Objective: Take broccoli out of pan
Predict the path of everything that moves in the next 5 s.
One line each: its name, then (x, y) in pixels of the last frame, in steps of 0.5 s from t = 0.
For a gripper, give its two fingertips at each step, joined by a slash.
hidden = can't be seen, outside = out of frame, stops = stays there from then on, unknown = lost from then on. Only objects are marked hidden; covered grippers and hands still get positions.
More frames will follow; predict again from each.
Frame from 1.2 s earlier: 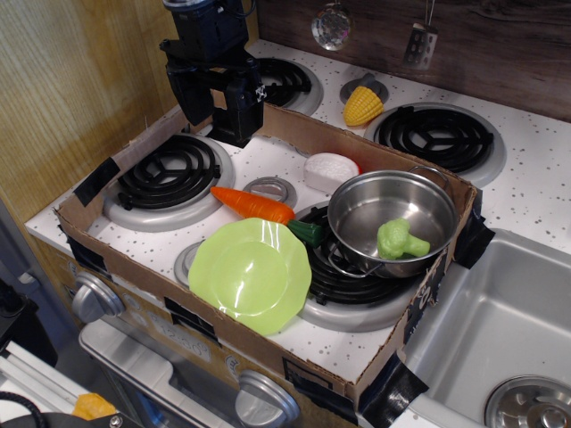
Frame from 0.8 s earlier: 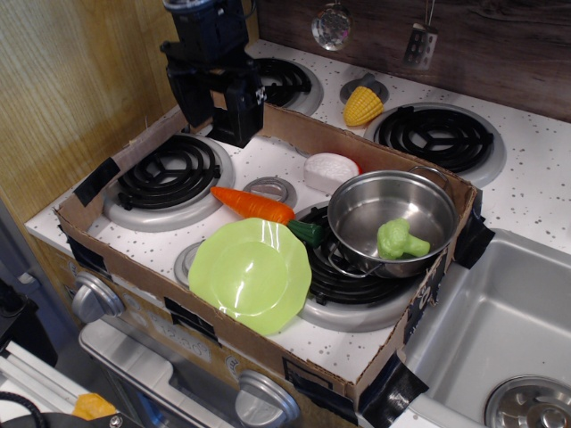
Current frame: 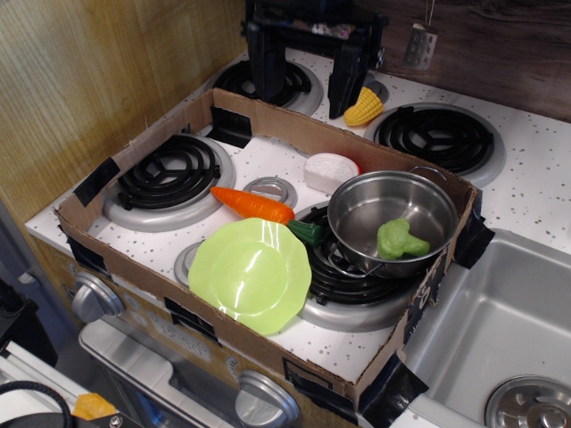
green toy broccoli: (400, 241) (400, 241) (400, 241) (400, 241) (400, 241) (396, 240) (399, 228) (389, 189) (283, 134) (194, 160) (149, 205)
black robot gripper: (267, 100)/(335, 118) (306, 132)/(376, 151) (337, 163)/(406, 180) (353, 191)/(423, 204) (362, 219)/(434, 230) (365, 232)/(419, 242) (370, 228)/(414, 237) (360, 186)/(403, 195) (255, 130)/(294, 141) (168, 159)/(203, 169) (122, 206)/(157, 216)

